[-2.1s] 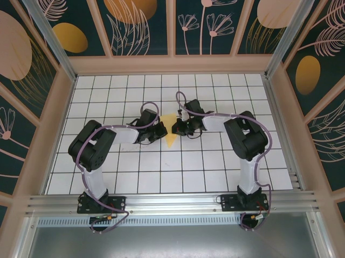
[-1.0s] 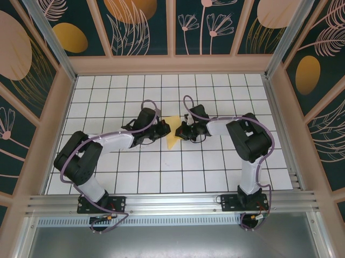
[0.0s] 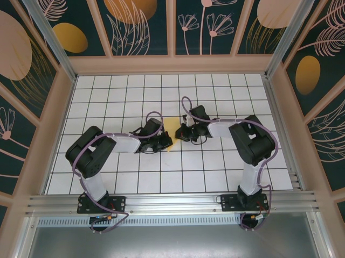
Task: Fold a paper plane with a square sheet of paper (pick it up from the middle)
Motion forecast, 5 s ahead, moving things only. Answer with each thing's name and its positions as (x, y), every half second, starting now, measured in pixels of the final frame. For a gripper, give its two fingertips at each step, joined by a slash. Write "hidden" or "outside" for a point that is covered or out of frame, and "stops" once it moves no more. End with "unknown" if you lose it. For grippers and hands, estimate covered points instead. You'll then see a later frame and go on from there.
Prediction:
robot's left gripper: (171, 144)/(172, 144) (171, 144)/(171, 144) (171, 144)/(171, 144) (171, 143)/(171, 143) (175, 139)/(175, 139) (174, 143)/(174, 143) (168, 151)/(168, 151) (167, 144)/(167, 143) (170, 136)/(170, 136) (167, 138)/(167, 138) (167, 138)/(167, 138)
robot's right gripper: (175, 137)/(175, 137) (177, 134)/(178, 134) (178, 127)/(178, 127) (176, 134)/(176, 134) (176, 134)/(176, 134) (176, 134)/(176, 134) (176, 134)/(176, 134) (178, 137)/(179, 137) (185, 127)/(190, 130) (182, 133)/(187, 136) (179, 133)/(184, 136)

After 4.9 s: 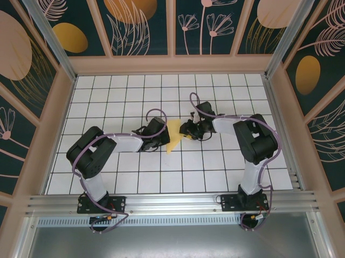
yellow folded paper: (175, 134) (175, 134) (178, 130) (182, 126) (184, 127) (182, 126) (181, 126) (182, 129) (182, 131) stops
robot's left gripper: (167, 138)/(167, 138) (167, 138)/(167, 138) (167, 138)/(167, 138) (165, 130)/(169, 129) (166, 128)/(173, 129) (169, 132)/(175, 136) (172, 133)/(176, 136) (174, 134)/(175, 135) (172, 140)/(173, 140) (174, 139)/(175, 140) (176, 140)/(177, 140)
robot's right gripper: (180, 133)/(184, 136) (178, 134)/(181, 136) (177, 135)/(179, 136) (183, 130)/(184, 130) (184, 128)/(184, 129) (183, 127)/(183, 127) (181, 128)/(181, 128) (178, 127)/(179, 129) (185, 121)/(190, 126) (183, 131)/(188, 134) (180, 132)/(185, 134)

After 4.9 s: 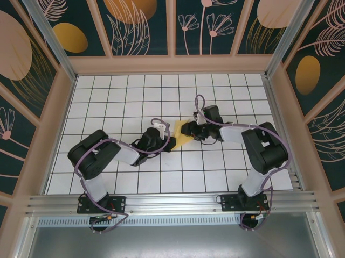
robot's left gripper: (176, 140)/(176, 140) (177, 141)/(177, 141) (175, 141)/(175, 141) (174, 141)/(175, 141) (168, 140)/(171, 139) (168, 138)/(170, 137) (173, 137)/(174, 137) (172, 139)/(173, 139) (172, 139)/(173, 139) (170, 134)/(171, 134) (171, 138)/(173, 137)
robot's right gripper: (180, 132)/(185, 134) (178, 132)/(183, 135) (179, 133)/(184, 135) (178, 132)/(183, 134) (176, 132)/(183, 134) (174, 132)/(183, 134) (173, 132)/(183, 134) (173, 132)/(183, 134) (175, 132)/(183, 134) stops

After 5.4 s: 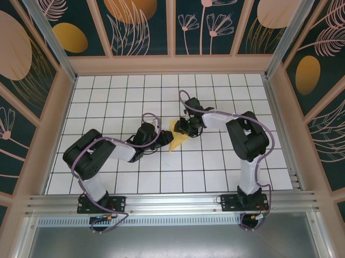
robot's right gripper: (177, 133)/(183, 135) (177, 133)/(183, 135) (178, 133)/(184, 135) (178, 133)/(184, 135) (178, 132)/(183, 133) (178, 130)/(185, 131) (180, 127)/(187, 128) (183, 130)/(189, 131) (182, 129)/(187, 131) (180, 128)/(186, 130) (188, 125)/(193, 127)

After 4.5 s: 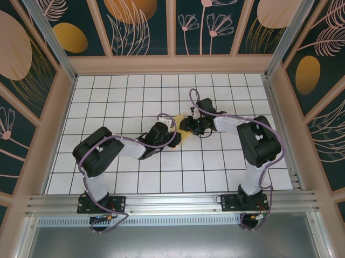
yellow folded paper: (182, 130) (183, 131) (191, 141) (192, 141) (193, 141) (194, 140) (194, 139) (195, 138) (195, 137) stops
robot's left gripper: (175, 135)/(180, 135) (177, 136)/(177, 137) (184, 141)/(184, 141) (187, 143)/(187, 143) (187, 142)/(189, 143) (184, 144)/(185, 144) (187, 143)/(187, 143) stops
robot's right gripper: (180, 128)/(186, 130) (188, 125)/(193, 127) (190, 133)/(194, 135) (189, 134)/(194, 136) (191, 136)/(197, 138) (192, 136)/(197, 138) (191, 133)/(196, 136) (192, 134)/(199, 138) (192, 135)/(199, 138) (194, 136)/(200, 138) (195, 127)/(201, 130)

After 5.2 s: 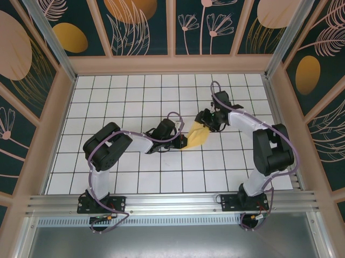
robot's right gripper: (197, 121)/(204, 126) (200, 126)/(206, 130) (203, 125)/(210, 131) (202, 127)/(207, 131) (203, 130)/(205, 131) (204, 128)/(207, 131) (201, 126)/(210, 132) (195, 134)/(201, 138) stops

